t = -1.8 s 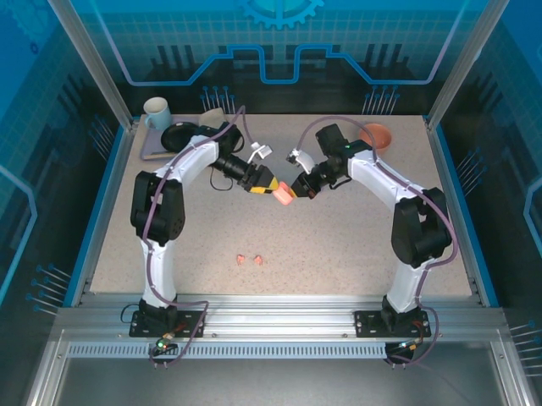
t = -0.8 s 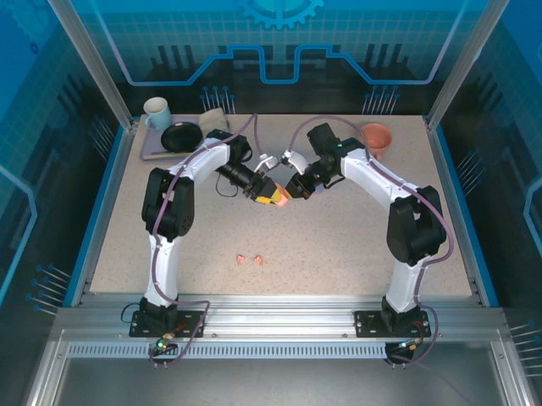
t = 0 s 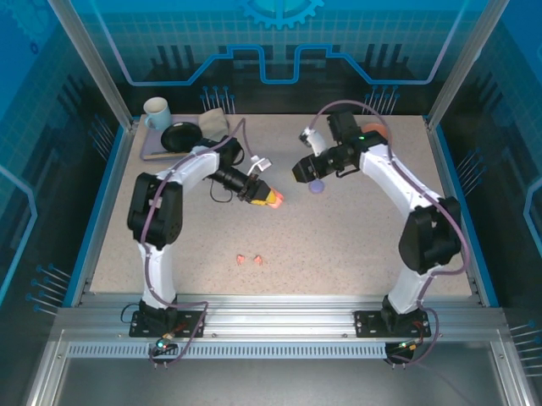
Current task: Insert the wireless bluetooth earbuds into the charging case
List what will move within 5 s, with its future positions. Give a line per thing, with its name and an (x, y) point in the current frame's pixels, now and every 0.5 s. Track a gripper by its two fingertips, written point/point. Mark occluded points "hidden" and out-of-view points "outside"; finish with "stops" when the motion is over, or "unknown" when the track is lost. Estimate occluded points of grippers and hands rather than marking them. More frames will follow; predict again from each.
pink charging case: (274, 199) (252, 174) (216, 173) (190, 167) (187, 166) (187, 166) (188, 166) (188, 166) (199, 167) (238, 176) (271, 178)
robot's left gripper: (273, 203)/(274, 202) (253, 180)/(256, 181) (219, 177)/(224, 179) (193, 170)/(199, 170) (191, 168)/(196, 168) (191, 168)/(196, 168) (191, 168)/(196, 168) (191, 168)/(197, 168) (198, 167)/(204, 168) (238, 180)/(243, 182) (273, 184)/(277, 189)
robot's right gripper: (293, 176)/(303, 171) (286, 212)/(301, 209) (255, 235)/(276, 233) (237, 246)/(257, 247) (233, 253)/(251, 256) (232, 256)/(248, 258) (235, 257)/(246, 258) (236, 256)/(243, 257) (255, 226)/(262, 228) (296, 205)/(302, 208) (312, 168)/(319, 171)

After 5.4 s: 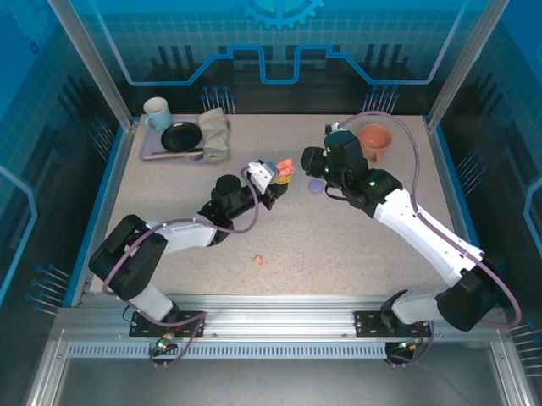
pink charging case: (285, 168) (287, 159) (289, 152) (291, 152) (293, 152) (294, 153) (294, 153) (290, 159) (286, 164) (284, 168) (282, 171)
robot's left gripper: (285, 172)/(289, 176) (288, 160)/(292, 164) (290, 156)/(294, 160) (294, 155)/(298, 159) (295, 157)/(299, 161) (295, 158)/(299, 162) (294, 158)/(299, 162) (293, 159)/(297, 163) (290, 166)/(294, 170) (287, 173)/(291, 177) (289, 175)/(292, 179)
robot's right gripper: (307, 154)/(313, 155) (296, 154)/(302, 155) (292, 152)/(296, 153) (291, 148)/(296, 149) (290, 151)/(294, 152) (291, 156)/(295, 156) (286, 155)/(295, 156) (286, 153)/(299, 156) (292, 152)/(307, 159) (291, 166)/(299, 172) (280, 173)/(283, 176)

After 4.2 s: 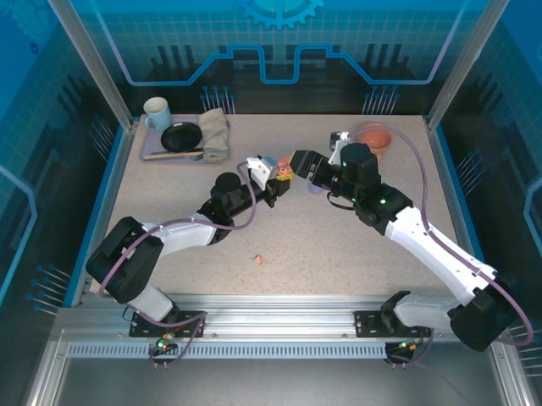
pink charging case: (285, 167) (283, 169) (281, 172) (279, 174) (281, 177) (282, 180) (281, 195) (278, 213) (277, 218) (271, 201) (261, 184)
pink earbud: (287, 167) (284, 170) (281, 173) (279, 176) (280, 178) (282, 180) (283, 196) (283, 211) hidden (309, 224) (303, 227)
robot's left gripper: (287, 169)/(291, 173) (289, 174)/(292, 179) (288, 176)/(291, 180) (286, 177)/(289, 181) (288, 179)/(291, 184) (287, 181)/(290, 186) (283, 194)/(286, 198) (279, 221)/(283, 225) (273, 231)/(277, 234) (271, 200)/(275, 203) (256, 181)/(261, 184)
robot's right gripper: (293, 157)/(308, 164) (286, 169)/(290, 173) (280, 173)/(283, 175) (280, 169)/(283, 172) (273, 167)/(276, 169) (283, 164)/(288, 167) (299, 190)/(314, 195) (297, 221)/(311, 226) (301, 232)/(314, 237) (311, 209)/(326, 215) (302, 216)/(315, 220)

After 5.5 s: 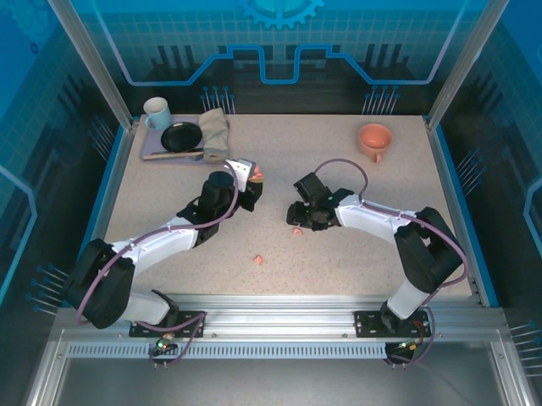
pink charging case: (253, 174) (252, 173) (251, 173) (251, 173) (248, 171) (243, 167) (233, 158) (235, 160) stops
pink earbud: (297, 231) (297, 231) hidden hidden hidden hidden hidden hidden hidden (308, 236) (308, 236)
robot's left gripper: (254, 180)/(259, 181) (252, 179)/(257, 181) (252, 179)/(257, 180) (252, 179)/(257, 181) (251, 177)/(256, 179) (243, 172)/(249, 174) (234, 164)/(239, 165) (235, 166)/(241, 168) stops
robot's right gripper: (293, 219)/(307, 222) (291, 231)/(307, 226) (292, 233)/(303, 228) (294, 232)/(300, 230) (313, 232)/(319, 231) (307, 235)/(317, 232) (307, 234)/(323, 232) (315, 239)/(328, 241) (310, 232)/(322, 237) (306, 229)/(319, 233) (301, 227)/(317, 229)

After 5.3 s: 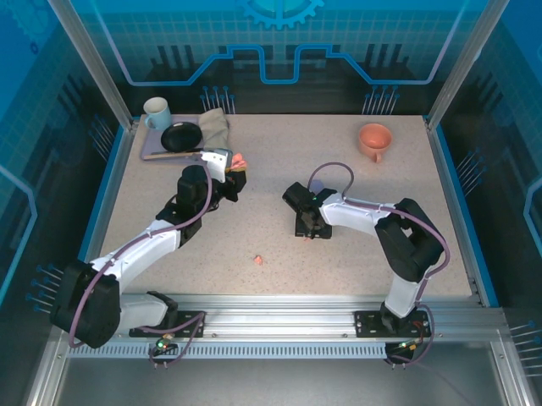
pink earbud: (307, 236) hidden hidden hidden (329, 234) stops
robot's right gripper: (305, 231)/(321, 232) (321, 236)/(337, 238) (318, 236)/(337, 236) (314, 241)/(333, 239) (337, 226)/(355, 228) (339, 226)/(357, 232) (330, 230)/(344, 238) (331, 231)/(340, 241) (332, 232)/(339, 239) (322, 222)/(332, 229) (329, 225)/(339, 229)

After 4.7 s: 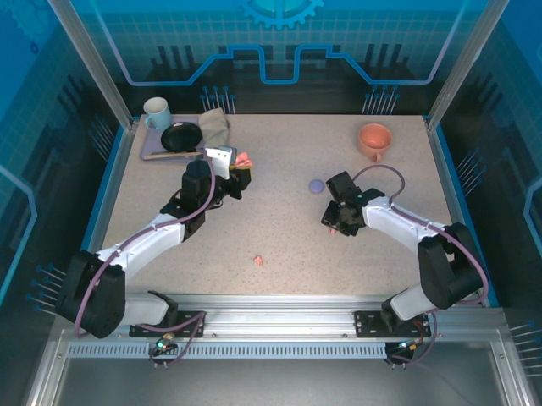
pink earbud: (333, 232) (333, 232) (325, 234) (309, 238) (303, 239) hidden (312, 237) (319, 225) (318, 221) stops
robot's right gripper: (328, 222)/(338, 227) (329, 228)/(338, 230) (326, 229)/(330, 230) (304, 237)/(308, 240) (313, 230)/(327, 239) (299, 241)/(320, 240) (303, 243)/(323, 240) (325, 224)/(344, 224) (323, 212)/(339, 217) (314, 217)/(327, 217) (315, 220)/(326, 219)

